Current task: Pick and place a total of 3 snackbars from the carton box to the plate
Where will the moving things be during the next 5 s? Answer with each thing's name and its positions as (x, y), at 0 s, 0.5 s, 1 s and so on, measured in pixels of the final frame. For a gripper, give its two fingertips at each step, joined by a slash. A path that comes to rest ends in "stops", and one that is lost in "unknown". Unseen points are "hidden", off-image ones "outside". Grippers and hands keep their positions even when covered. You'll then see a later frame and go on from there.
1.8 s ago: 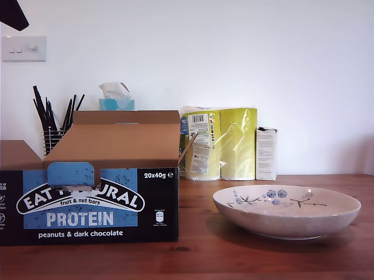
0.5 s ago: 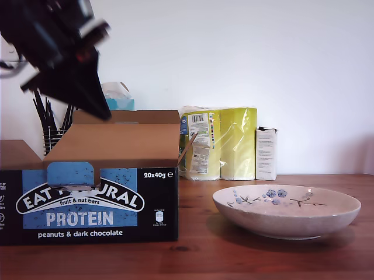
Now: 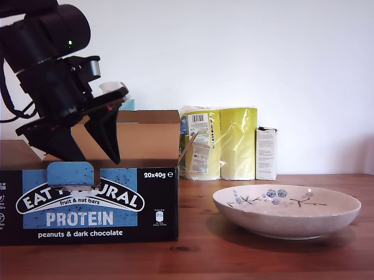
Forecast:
blue wrapped snack bar: hidden hidden hidden hidden (116, 127) (195, 80) (254, 81) (277, 144) (296, 195) (318, 204) (322, 207)
black robot gripper: (91, 169)/(118, 163) (92, 181)/(124, 175) (87, 192)/(117, 188) (96, 164)/(120, 163) (116, 125)/(134, 127) (196, 80)/(213, 76) (253, 82)/(272, 76) (275, 143)/(296, 143) (292, 192)/(316, 198) (303, 200)/(332, 202) (274, 159)/(294, 159)

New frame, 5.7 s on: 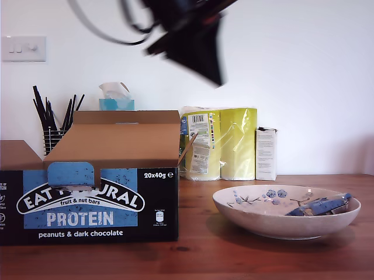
blue snack bar with logo: hidden hidden hidden hidden hidden hidden hidden hidden hidden (126, 112) (214, 32)
black robot gripper: (219, 86)/(223, 84) (121, 93)/(125, 91) (110, 128)/(135, 121) (113, 151)/(154, 142) (110, 164)/(152, 160) (111, 177)/(151, 173) (109, 183)/(150, 180) (106, 197)/(148, 195) (112, 192)/(132, 191) (116, 111)/(136, 114) (204, 35)/(224, 31)

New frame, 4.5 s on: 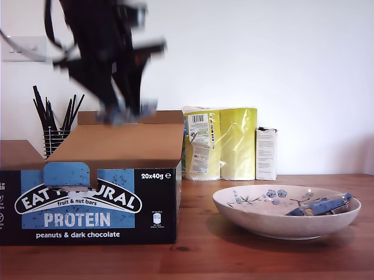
blue snack bar with logo: (126, 112) (214, 32) (275, 42) (290, 111) (287, 168) (279, 192) (277, 202) (276, 206) stops
black robot gripper: (116, 111)/(136, 114) (204, 35)/(224, 31) (266, 49)/(288, 44) (283, 115)/(302, 116) (280, 169)/(297, 174) (275, 178)/(288, 182) (277, 161)/(286, 161) (260, 121)/(266, 119) (215, 110)/(220, 108) (169, 100)/(174, 97) (125, 110)/(130, 107)

